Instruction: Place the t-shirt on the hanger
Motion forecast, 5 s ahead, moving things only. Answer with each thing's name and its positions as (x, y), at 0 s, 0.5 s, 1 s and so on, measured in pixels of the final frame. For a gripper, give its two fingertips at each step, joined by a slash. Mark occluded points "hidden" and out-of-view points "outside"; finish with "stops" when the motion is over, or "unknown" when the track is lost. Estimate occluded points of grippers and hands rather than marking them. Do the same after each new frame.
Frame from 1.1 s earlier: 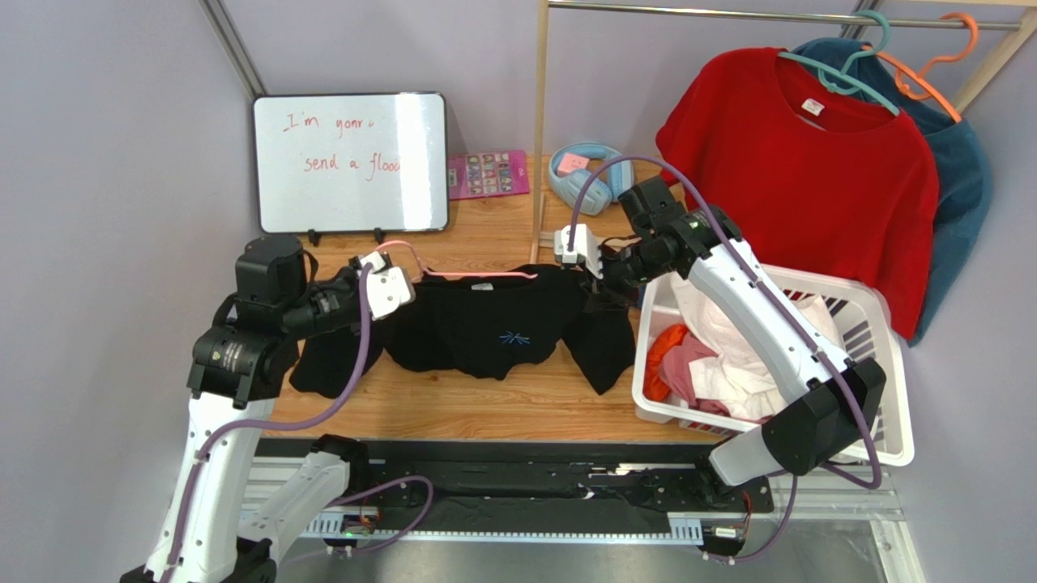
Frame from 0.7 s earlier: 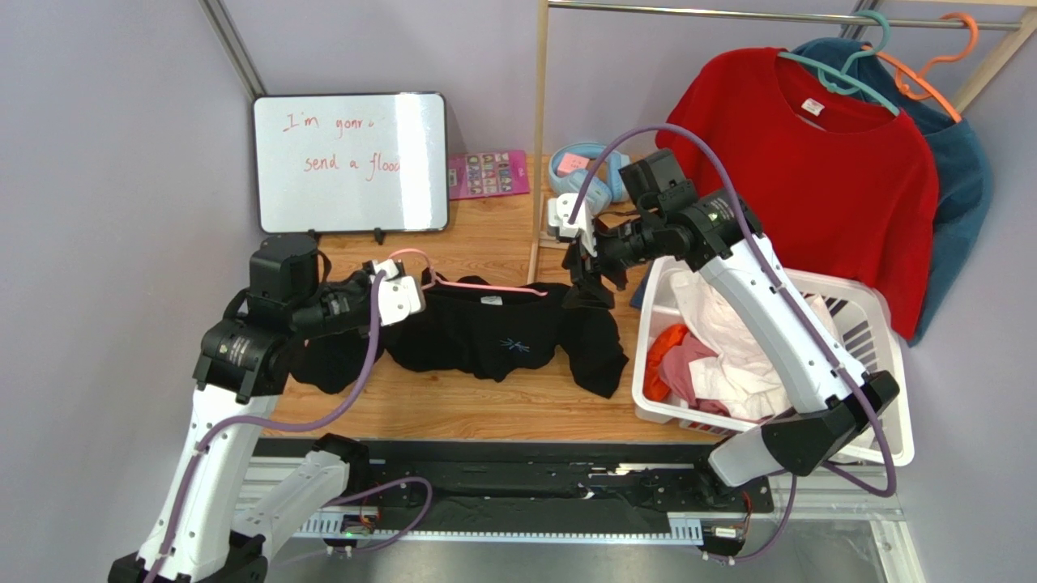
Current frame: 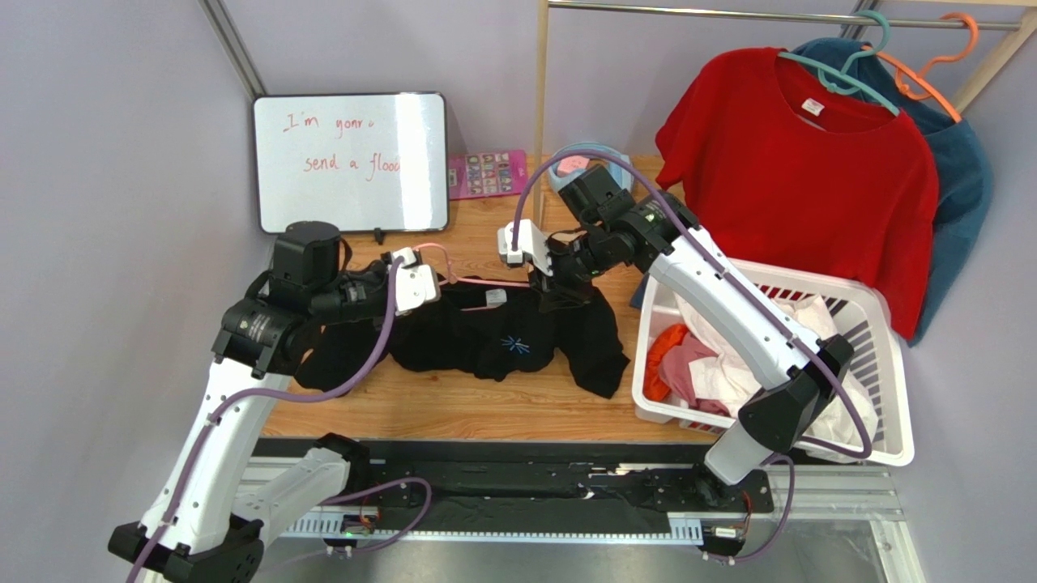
black t-shirt: (473, 332) (483, 331) (488, 329) (492, 322) (515, 300) (566, 263) (592, 240) (592, 237) (617, 247) (638, 251) (651, 205)
pink hanger: (457, 287) (469, 284) (486, 273) (508, 255) (540, 222) (606, 164) (626, 121) (640, 109) (668, 118) (704, 107) (708, 71)
robot's left gripper: (437, 289)/(437, 289) (454, 287)/(454, 287) (456, 286)/(456, 286) (422, 268)/(424, 273) (395, 221)/(423, 274) (403, 211)/(433, 265) (414, 228)/(443, 278) (406, 214)/(440, 265) (412, 220)/(444, 269) (412, 227)/(443, 277) (415, 229)/(445, 278)
robot's right gripper: (540, 309)/(540, 303) (511, 304)/(510, 294) (486, 290)/(486, 290) (518, 268)/(518, 268) (543, 230)/(543, 230) (631, 198)/(631, 198) (625, 148)/(625, 148) (637, 130)/(637, 130) (658, 143)/(658, 143) (697, 138)/(697, 138) (713, 82)/(713, 82)

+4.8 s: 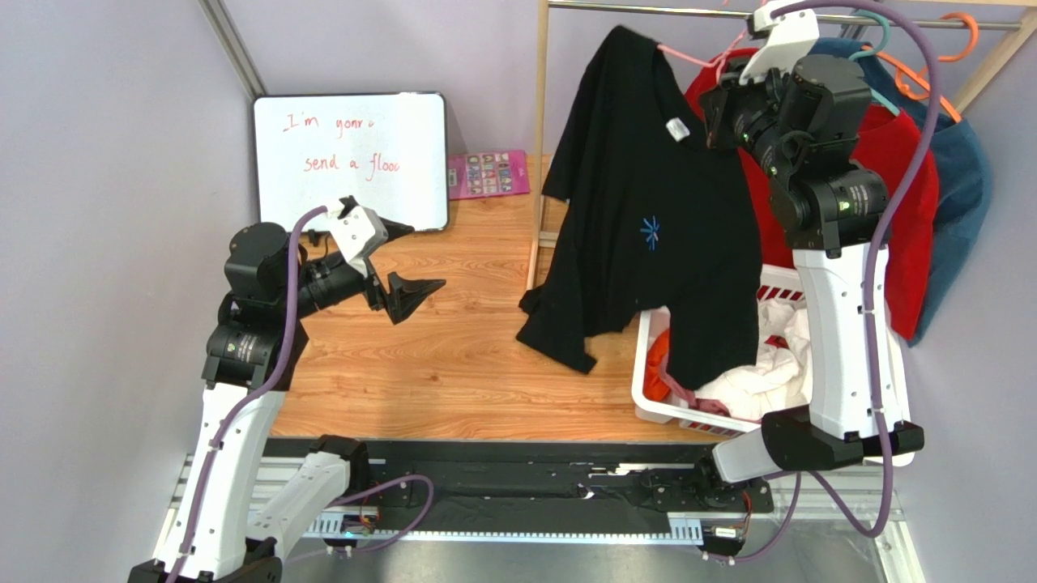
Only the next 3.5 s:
black t-shirt: (655, 211) (645, 194) (645, 186) (645, 178) (645, 177) (646, 183) (649, 189) (651, 194)
robot's left gripper: (415, 229)/(445, 278) (415, 229)/(445, 279) (415, 230)/(445, 280) (417, 229)/(446, 278) (419, 232)/(446, 281) (419, 238)/(447, 285) (417, 255)/(448, 286) (387, 264)/(425, 278)
robot's right gripper: (708, 97)/(708, 97) (692, 97)/(692, 97) (695, 88)/(695, 88) (697, 74)/(697, 74) (694, 76)/(694, 76) (683, 90)/(720, 91) (679, 138)/(737, 131) (646, 269)/(686, 240)

